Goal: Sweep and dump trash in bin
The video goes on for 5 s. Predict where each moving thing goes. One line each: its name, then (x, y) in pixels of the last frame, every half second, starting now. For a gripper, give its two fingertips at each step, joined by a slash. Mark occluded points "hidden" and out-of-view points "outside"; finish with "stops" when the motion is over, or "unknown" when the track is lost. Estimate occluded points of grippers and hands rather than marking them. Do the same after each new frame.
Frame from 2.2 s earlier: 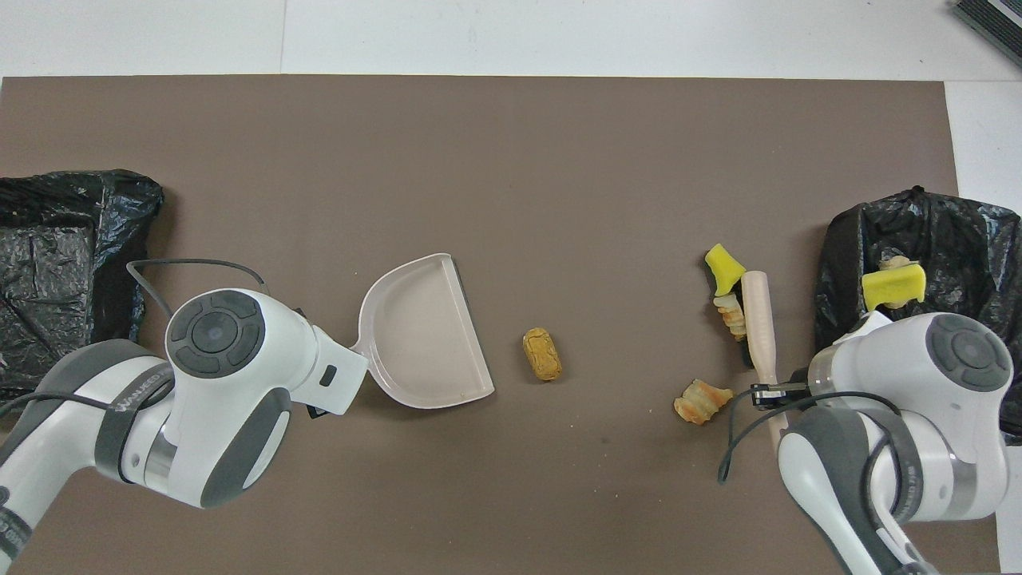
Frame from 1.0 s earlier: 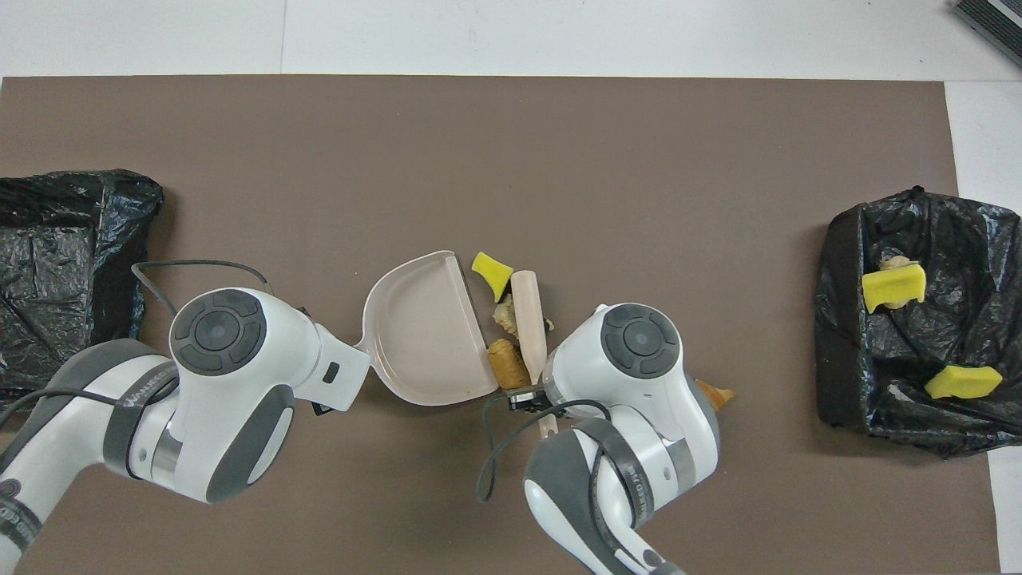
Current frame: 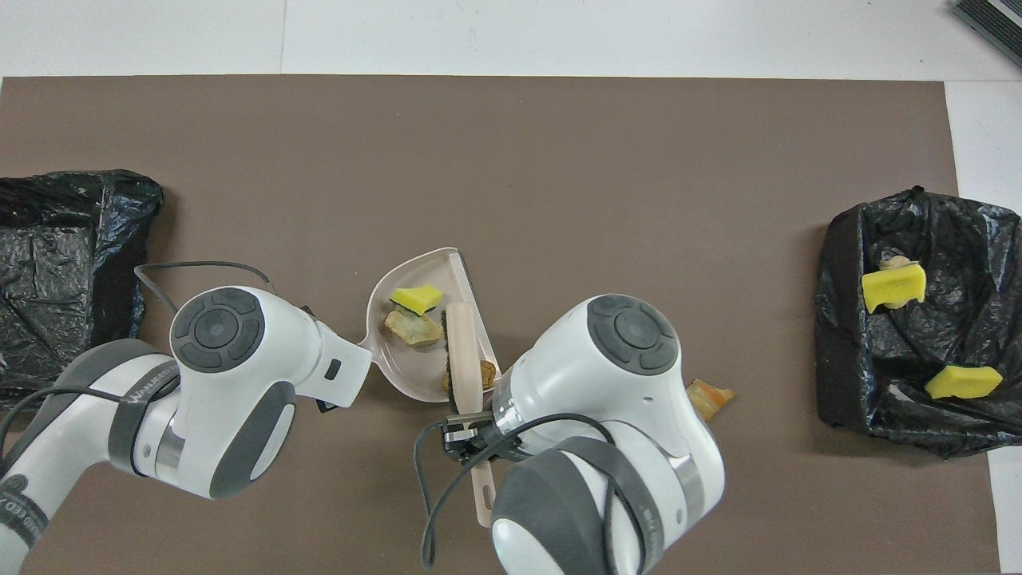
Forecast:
beige dustpan: (414, 331) (415, 330) (419, 328) (422, 327) (422, 327) (422, 327) (422, 327) (421, 327) (417, 321) (389, 295) (287, 238)
beige hand brush: (471, 414) (587, 415) (653, 418) hidden (717, 455) (676, 408) (602, 379) (530, 377) (514, 374) (550, 379) (518, 426)
yellow sponge piece: (417, 299) (418, 295) (422, 295) (425, 295) (425, 295) (425, 295) (425, 295) (424, 295) (417, 290) (377, 263) (264, 205)
pale bread chunk: (414, 327) (415, 326) (419, 325) (422, 324) (422, 324) (422, 324) (422, 324) (421, 324) (415, 319) (380, 293) (277, 238)
brown nugget: (470, 377) (471, 376) (475, 374) (477, 372) (477, 372) (477, 372) (477, 372) (468, 371) (428, 364) (403, 332) (312, 271)
orange striped croissant piece: (703, 401) hidden hidden (702, 401) (700, 401) (652, 367) (578, 338) (502, 339) (463, 342) (434, 307) (338, 238)
robot's left gripper: (334, 371)/(327, 351) (334, 371)/(327, 351) (343, 370)/(336, 351) (344, 370)/(337, 351) (345, 370)/(337, 351) (345, 370)/(338, 351) (345, 370)/(338, 350) (345, 370)/(338, 351) (346, 370)/(337, 352) (322, 356)/(308, 341) (224, 309)/(205, 297)
robot's right gripper: (487, 455)/(469, 457) (590, 445)/(572, 442) (660, 460)/(643, 453) (720, 496)/(704, 486) (714, 496)/(698, 488) (678, 439)/(662, 434) (611, 409)/(595, 407) (530, 411)/(514, 412) (523, 411)/(508, 413) (580, 410)/(563, 413) (514, 473)/(497, 475)

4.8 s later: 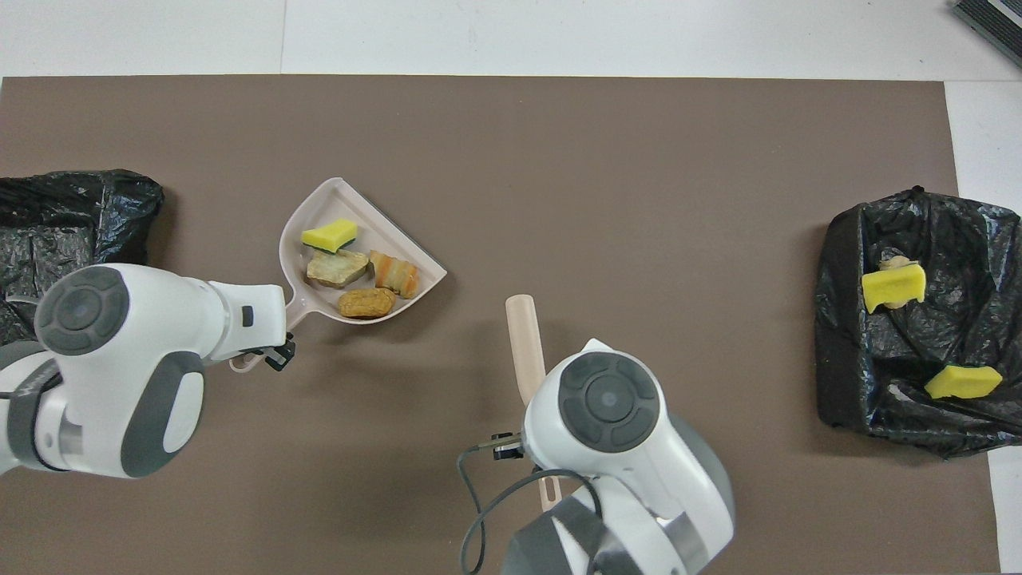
beige dustpan: (348, 267) (215, 203) (62, 212) (6, 268) hidden hidden hidden (0, 179) (115, 139) (330, 173) (465, 225)
beige hand brush: (537, 406) (496, 450) (497, 459) stops
yellow sponge piece: (329, 236) (187, 169) (27, 169) hidden hidden (6, 238) (16, 242) (24, 246) stops
pale bread chunk: (337, 267) (206, 203) (47, 208) hidden hidden (6, 273) (3, 285) (0, 294) (0, 294) hidden (0, 294)
brown nugget: (366, 302) (250, 234) (89, 233) hidden hidden (13, 316) (10, 327) (6, 335) (5, 335) hidden (5, 335)
orange striped croissant piece: (394, 275) (272, 196) (110, 190) (24, 257) (6, 301) (37, 288) (39, 284) (34, 285) (37, 282) hidden (38, 281)
robot's left gripper: (281, 335)/(265, 321) (160, 282)/(138, 271) outside outside outside outside outside outside (0, 210)/outside (317, 262)/(292, 256) (471, 295)/(449, 293)
robot's right gripper: (551, 443)/(534, 446) (499, 491)/(482, 492) (518, 473)/(467, 475) (611, 410)/(537, 424) (751, 321)/(676, 348) (877, 283)/(797, 305) (923, 279)/(838, 290) (959, 274)/(872, 279) (989, 266)/(903, 269) (978, 263)/(891, 268) (972, 264)/(885, 265)

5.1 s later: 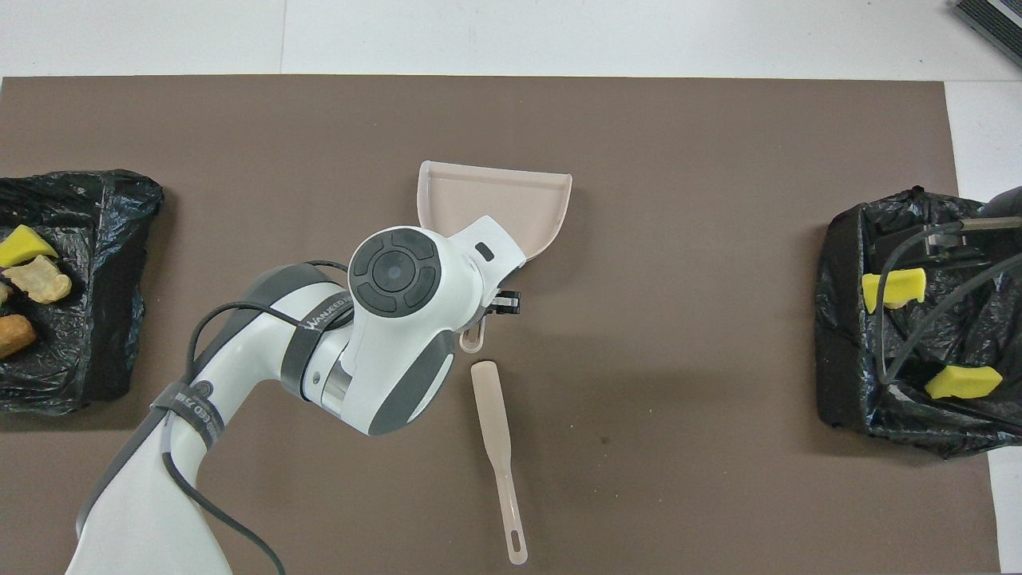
robot's left gripper: (487, 302)/(466, 301) (495, 303)/(474, 303) (500, 304)/(479, 304) (508, 305)/(487, 306) (511, 302)/(491, 304) (515, 276)/(455, 284) (404, 249)/(338, 255) (231, 271)/(154, 265) (116, 313)/(19, 307) (81, 330)/outside (46, 328)/outside

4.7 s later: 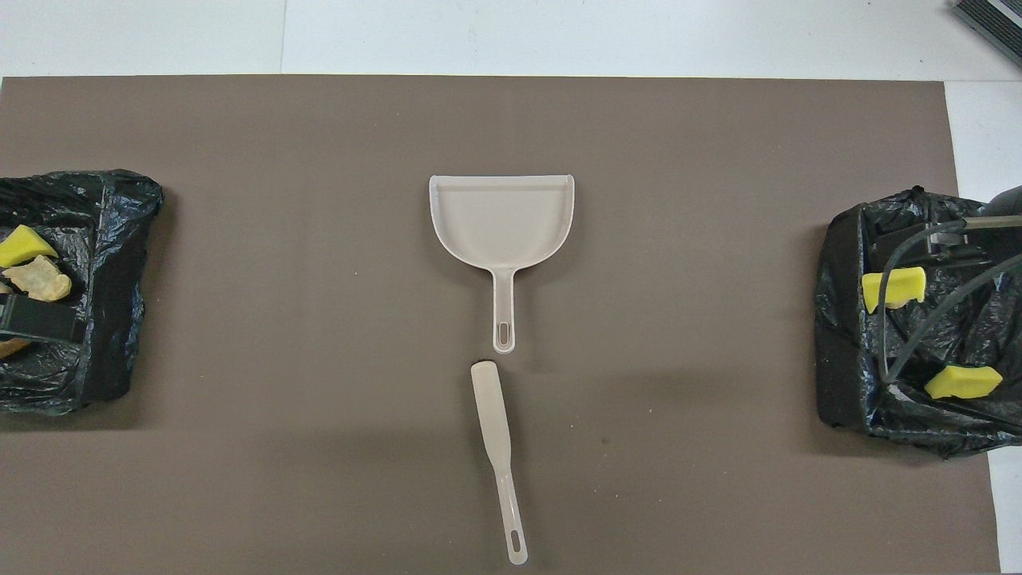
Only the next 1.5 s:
robot's left gripper: (69, 331)/outside (47, 325)/outside (53, 317)/outside (63, 317)/outside

